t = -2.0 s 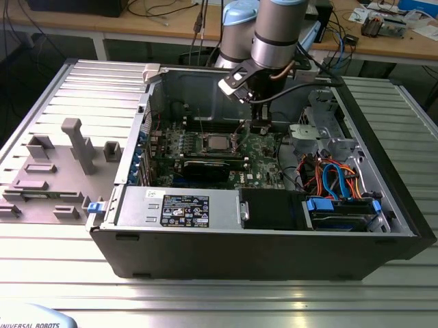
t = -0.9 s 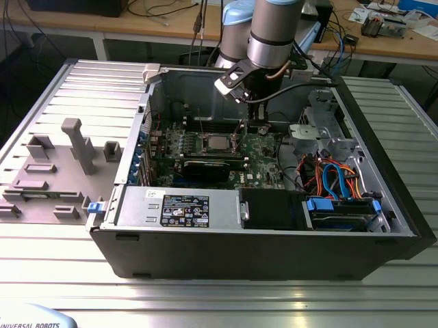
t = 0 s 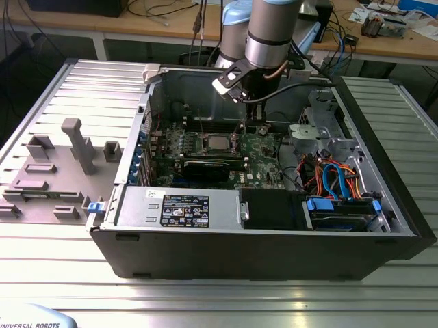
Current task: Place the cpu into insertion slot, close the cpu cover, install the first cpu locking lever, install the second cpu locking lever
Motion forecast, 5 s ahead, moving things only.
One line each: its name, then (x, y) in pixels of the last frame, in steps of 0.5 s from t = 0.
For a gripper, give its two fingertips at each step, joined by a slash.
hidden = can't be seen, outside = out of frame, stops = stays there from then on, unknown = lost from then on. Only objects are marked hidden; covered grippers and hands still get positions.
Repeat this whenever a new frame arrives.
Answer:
metal CPU socket cover: (238, 135) (237, 135) (237, 135) (236, 135) (235, 135) (234, 135) (229, 137) (221, 141) stops
gripper: (249, 132)/(249, 132) (247, 132)/(247, 132) (246, 132)/(246, 132) (245, 132)/(245, 132) (244, 132)/(244, 132) (242, 132)/(242, 132) stops

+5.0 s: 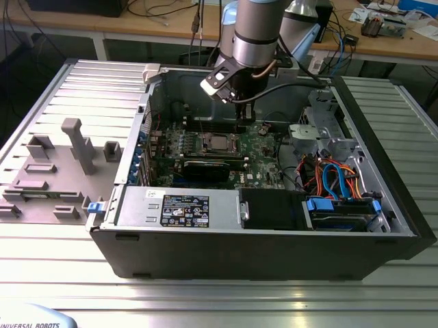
gripper: (240, 132)/(240, 132) (239, 132)/(239, 132) (239, 132)/(239, 132) (238, 132)/(238, 132) (233, 132)/(233, 132) (232, 132)/(232, 132) (232, 132)/(232, 132) (232, 132)/(232, 132) (228, 133)/(228, 133) (223, 135)/(223, 135) (217, 137)/(217, 137)

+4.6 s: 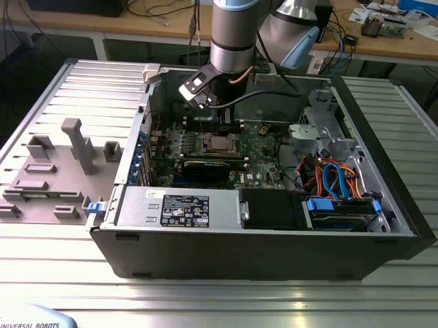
gripper: (222, 136)/(222, 136) (216, 138)/(216, 138) (211, 140)/(211, 140) (210, 142)/(210, 142) (210, 143)/(210, 143) (210, 144)/(210, 144) (210, 144)/(210, 144) (210, 144)/(210, 144) (210, 143)/(210, 143) (215, 143)/(215, 143) (220, 143)/(220, 143)

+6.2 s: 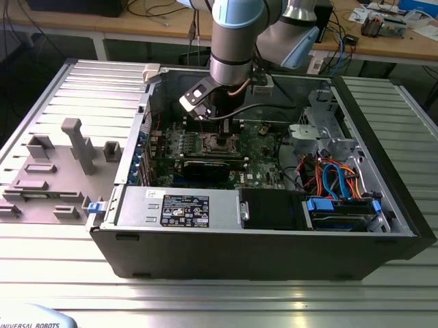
gripper: (221, 143)/(221, 143) (221, 143)/(221, 143) (221, 141)/(221, 140) (221, 139)/(221, 139) (222, 138)/(222, 137) (222, 135)/(222, 135) (223, 130)/(223, 130) (223, 126)/(223, 125) stops

